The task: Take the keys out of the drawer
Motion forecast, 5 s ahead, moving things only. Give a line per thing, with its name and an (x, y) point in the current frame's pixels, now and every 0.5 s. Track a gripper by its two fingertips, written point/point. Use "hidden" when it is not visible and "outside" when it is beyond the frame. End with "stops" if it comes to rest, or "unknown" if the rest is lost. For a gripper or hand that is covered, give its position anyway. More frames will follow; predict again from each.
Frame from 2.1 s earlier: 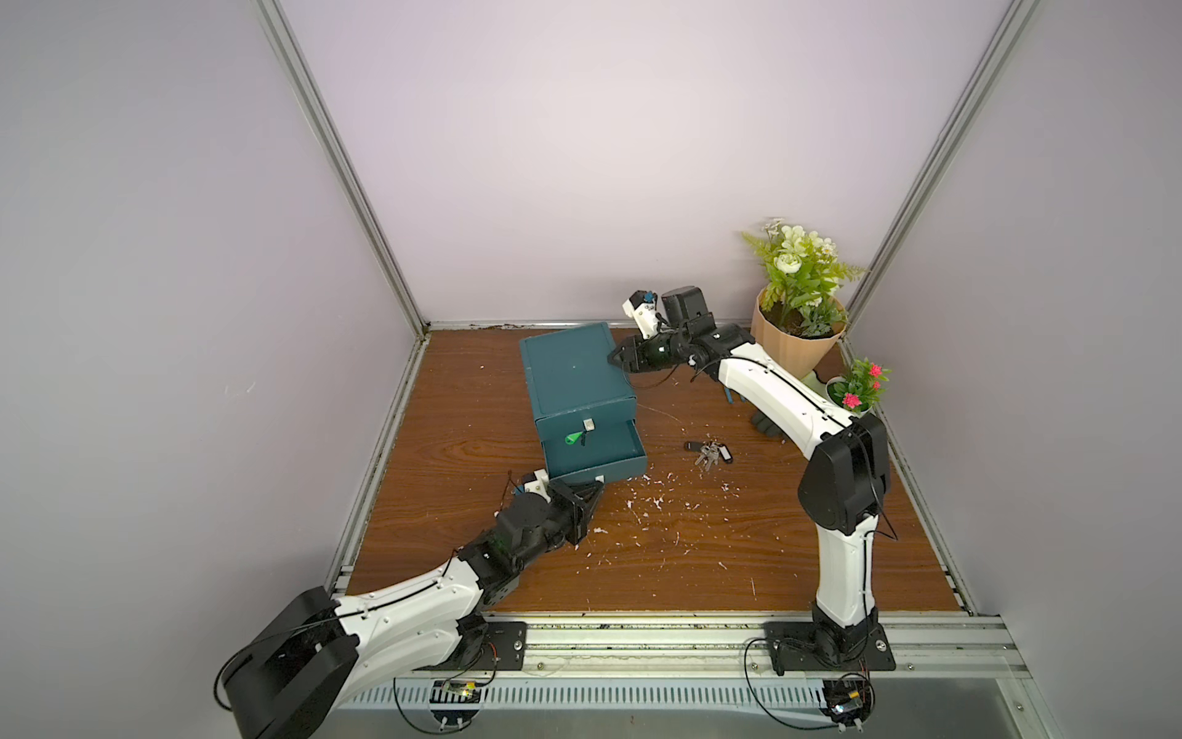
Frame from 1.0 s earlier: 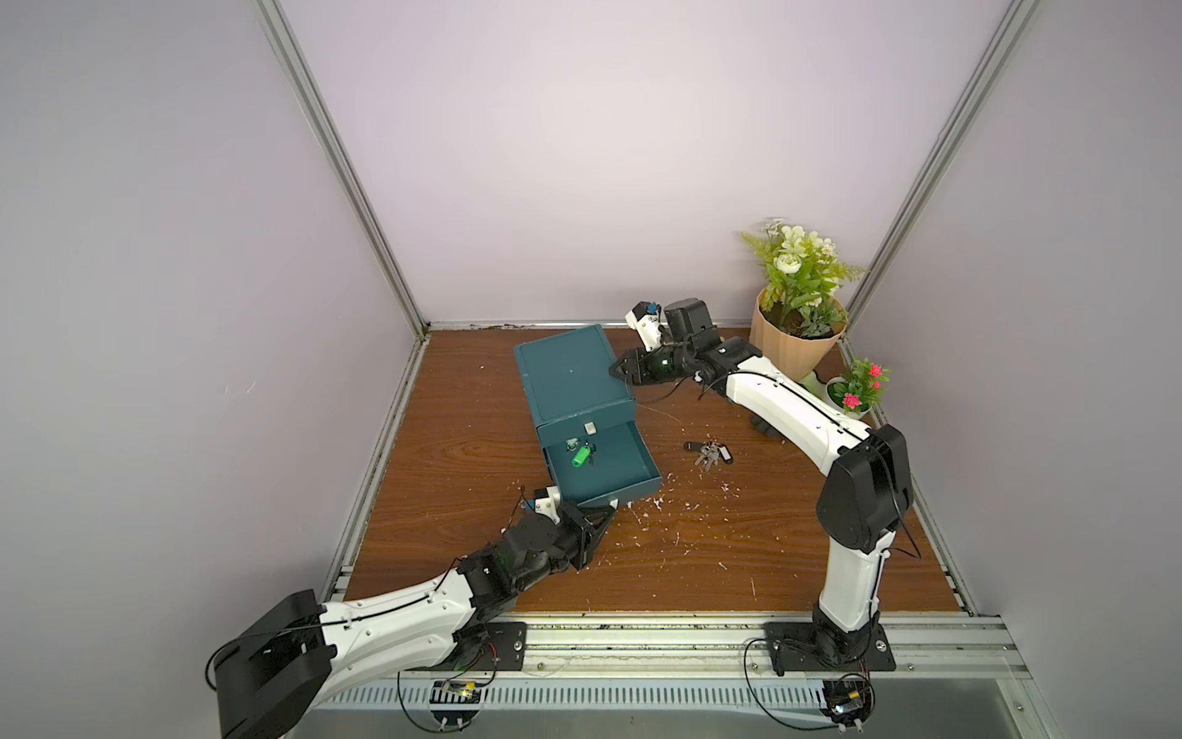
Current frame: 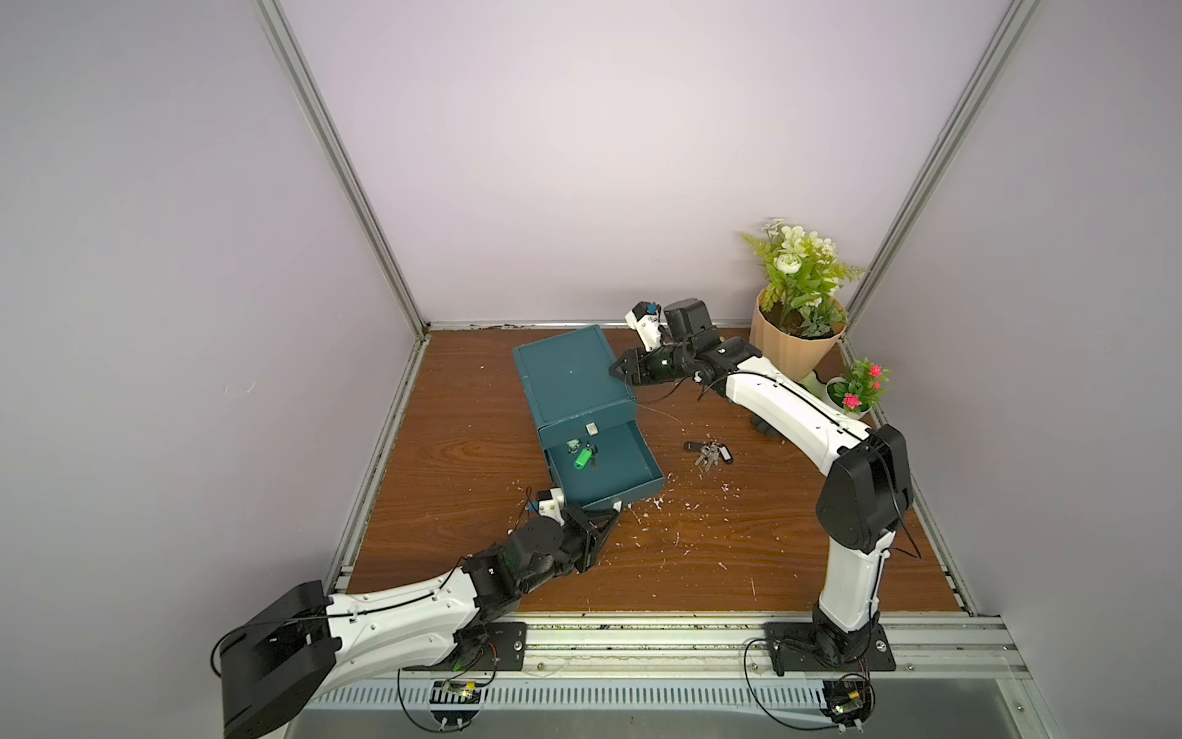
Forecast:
robot's left gripper: (619, 516)/(619, 516) (626, 546)/(630, 525) (581, 508)/(584, 488) (522, 419)/(532, 397) (515, 414)/(532, 392) (520, 412)/(538, 391) (526, 405)/(544, 385) stops
robot's right gripper: (608, 372)/(618, 372) (606, 372)/(616, 372) (609, 372)/(622, 370) (638, 366)/(651, 363) (613, 454)/(625, 445) (601, 455)/(613, 444) (600, 455)/(612, 446) (617, 477)/(624, 470) (619, 491)/(624, 485) (621, 494)/(625, 489) (617, 483)/(626, 474)

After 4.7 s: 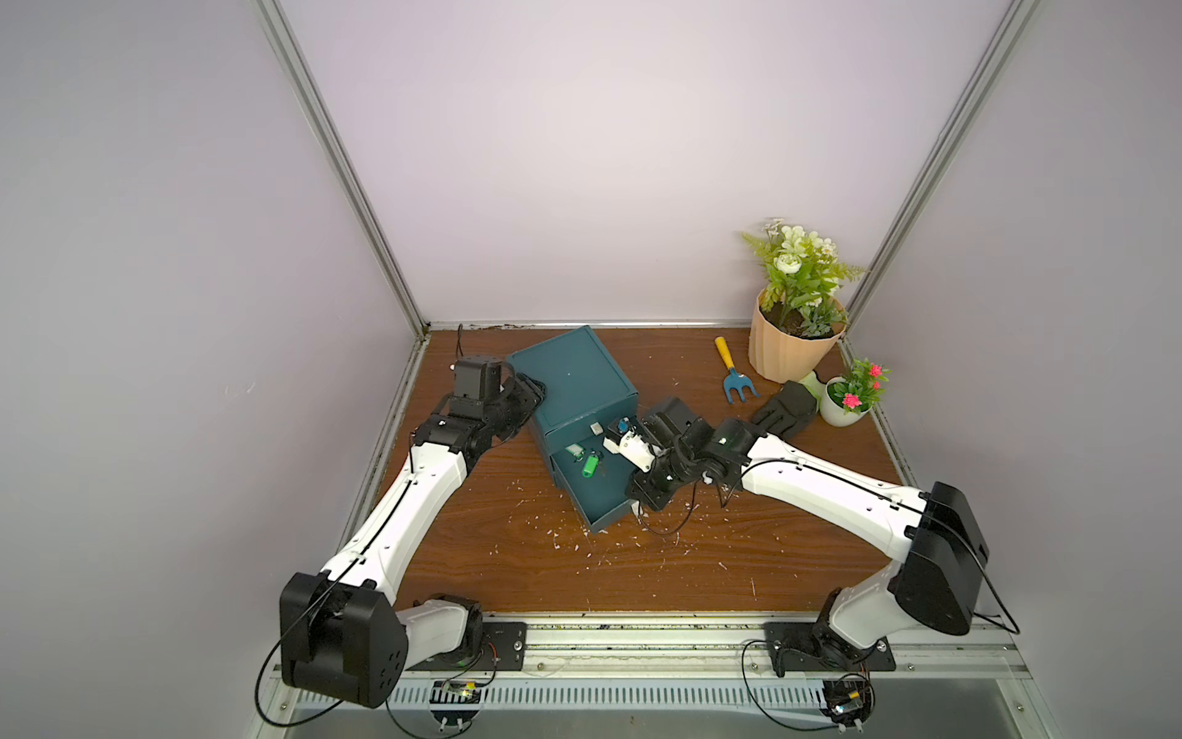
robot's right gripper: (624, 495)/(628, 491) (606, 460)/(616, 450) (600, 441)/(613, 434) (592, 450)/(602, 444) (592, 459)/(601, 454) (592, 453)/(602, 448) (603, 456)/(604, 456) (594, 448)/(603, 444) stops

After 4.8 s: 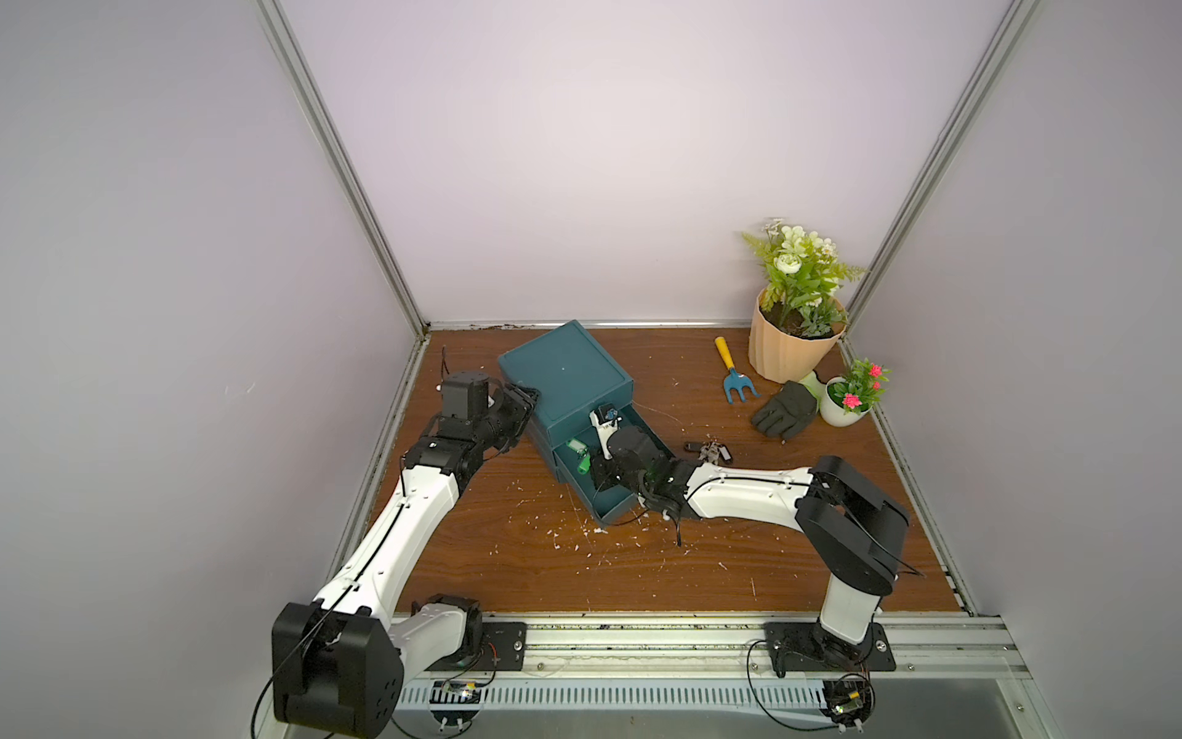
key with bright green tag: (585, 462) (598, 446) (620, 439) (683, 463) (741, 486) (754, 491) (754, 491) hidden hidden hidden hidden
robot's left gripper: (529, 415)/(539, 393) (529, 416)/(539, 393) (522, 415)/(533, 391) (496, 377)/(513, 355) (586, 362)/(612, 359) (582, 374)/(610, 373) (520, 405)/(541, 390) (512, 405)/(530, 385) (520, 395)/(538, 376) stops
robot's right gripper: (592, 450)/(594, 449) (595, 435)/(595, 435) (619, 422)/(620, 421) (725, 414)/(725, 414) (745, 477)/(746, 478) (733, 455)/(745, 457) (647, 426)/(654, 417) (605, 468)/(610, 455) (583, 466)/(588, 451) (579, 458)/(586, 442) (575, 455)/(579, 446)

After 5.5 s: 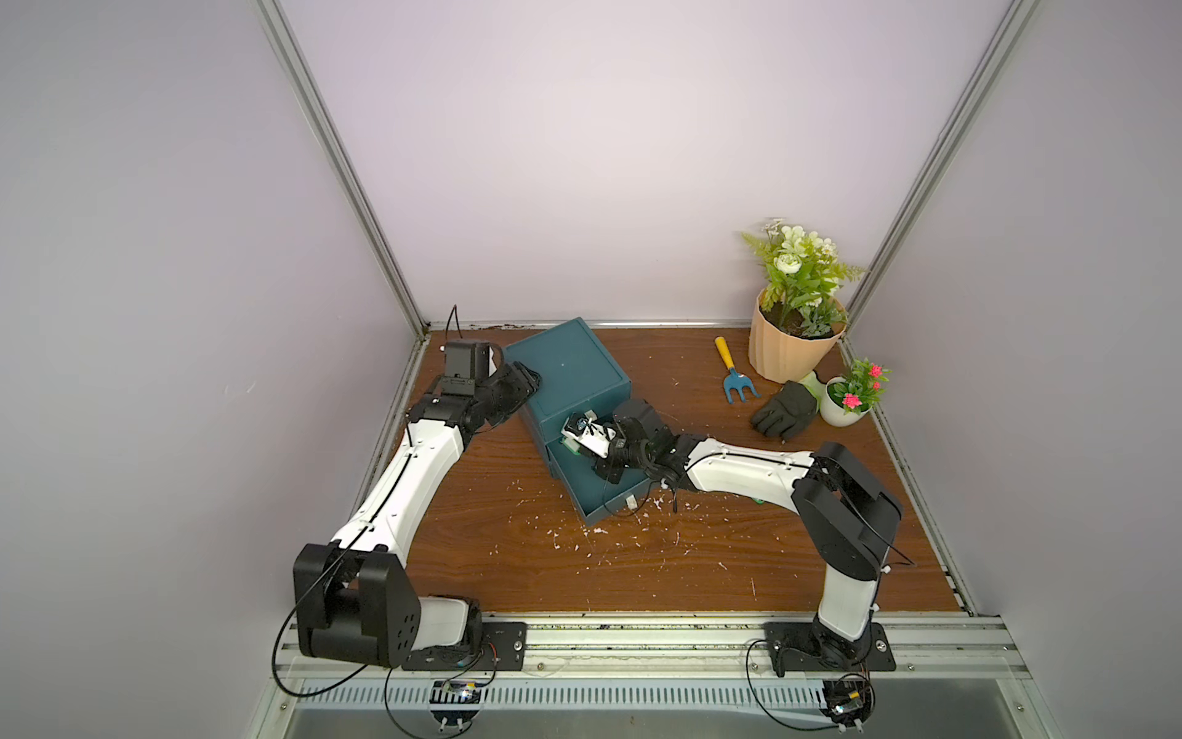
robot's right gripper: (580, 451)/(581, 448) (569, 446)/(577, 431) (568, 448)/(576, 437) (575, 445)/(579, 439) (573, 437)/(573, 436) (564, 426)/(564, 425) (557, 424)/(557, 424) (567, 435)/(567, 434) (563, 432)/(568, 418) (563, 435)/(574, 423) (555, 459)/(568, 448)

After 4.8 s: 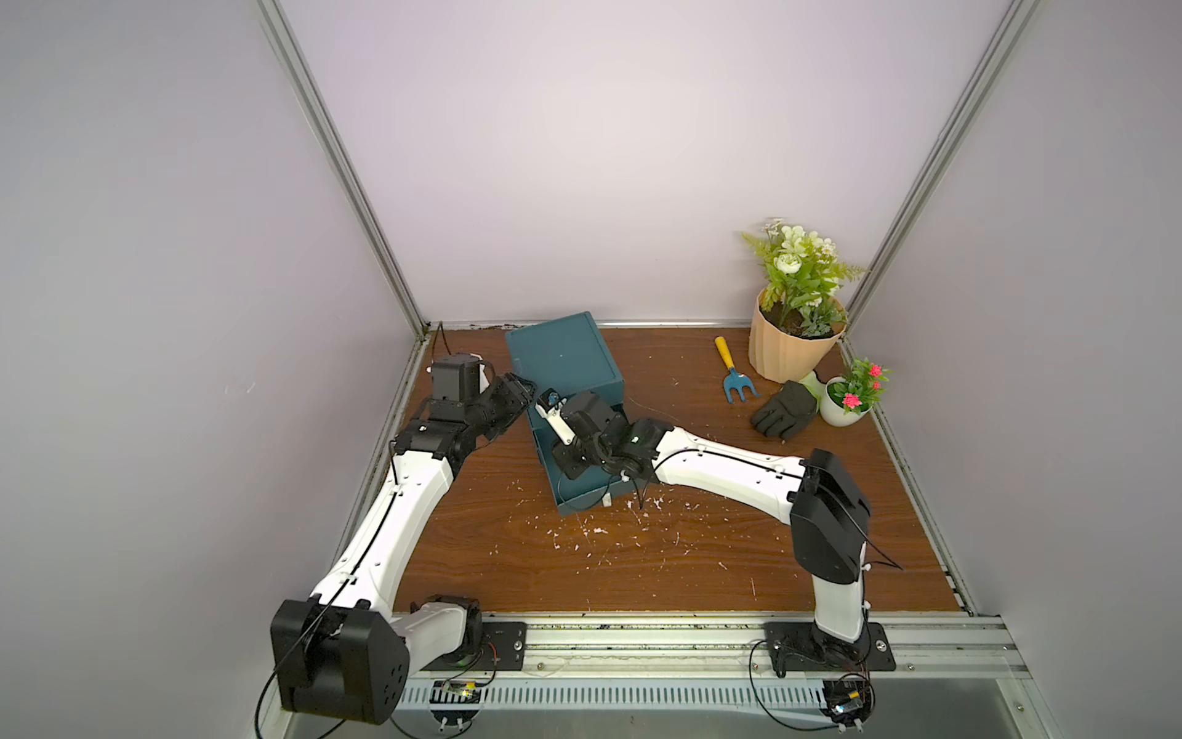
key with pale green tag: hidden hidden hidden hidden hidden (742, 423) hidden (748, 490) stops
robot's left gripper: (520, 402)/(535, 385) (517, 403)/(532, 386) (517, 403)/(532, 386) (515, 396)/(531, 379) (518, 349)/(540, 337) (612, 355)/(638, 362) (634, 395)/(657, 409) (624, 419)/(650, 437) (591, 471)/(609, 477) (585, 490)/(603, 494) (583, 499)/(601, 504)
robot's right gripper: (551, 449)/(564, 438) (560, 459)/(574, 447) (566, 458)/(571, 454) (577, 441)/(578, 440) (644, 393)/(646, 392) (745, 456)/(747, 456) (743, 477)/(750, 478) (732, 395)/(744, 398) (607, 296)/(621, 296) (594, 337)/(603, 338) (604, 359)/(610, 359)

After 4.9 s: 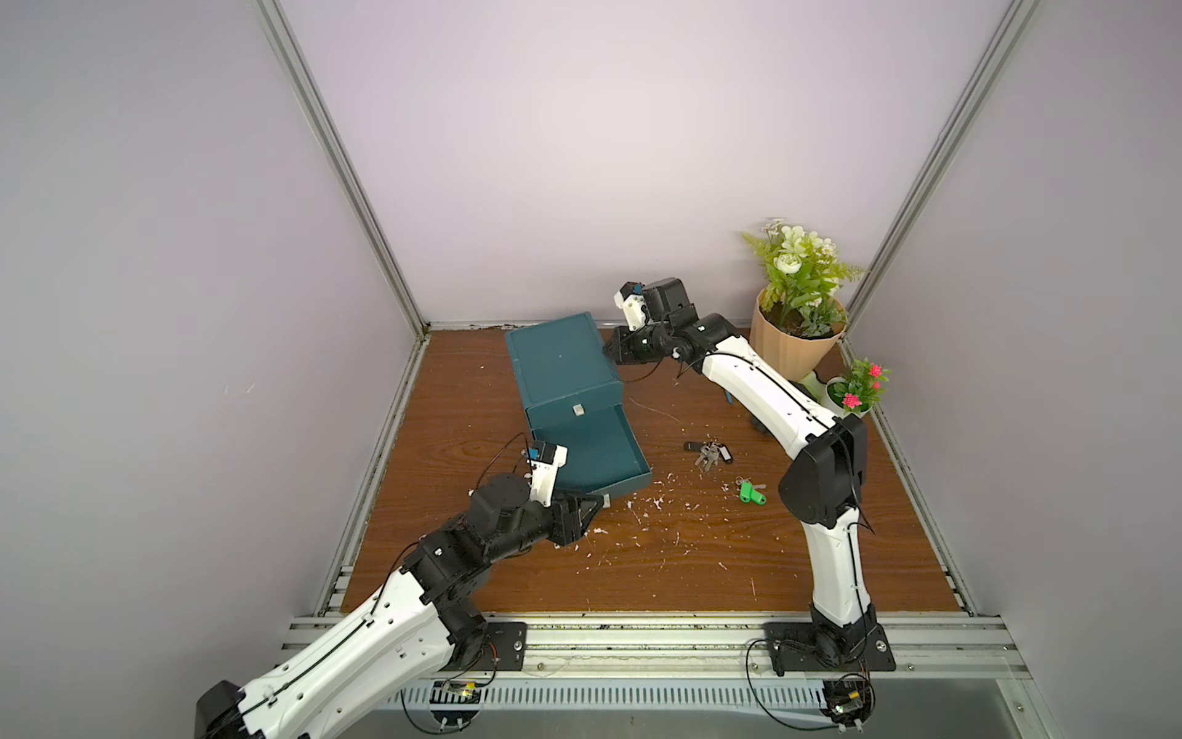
teal drawer with pull tab: (591, 456) (565, 466) (549, 473) (549, 475) (550, 461) (549, 450) (547, 444) (548, 436) (549, 425) (547, 412) (547, 412)
robot's left gripper: (584, 495)/(603, 500) (578, 504)/(597, 508) (572, 518)/(581, 518) (550, 531)/(556, 529) (542, 502)/(551, 497) (538, 479)/(548, 471) (527, 466)/(534, 459) (540, 483)/(543, 477) (534, 449)/(539, 442) (540, 440)/(546, 431) (529, 471)/(533, 456)
robot's right gripper: (602, 351)/(607, 351) (595, 379)/(601, 379) (586, 384)/(593, 384) (586, 373)/(598, 373) (584, 364)/(599, 363) (572, 351)/(588, 349) (577, 357)/(592, 355) stops

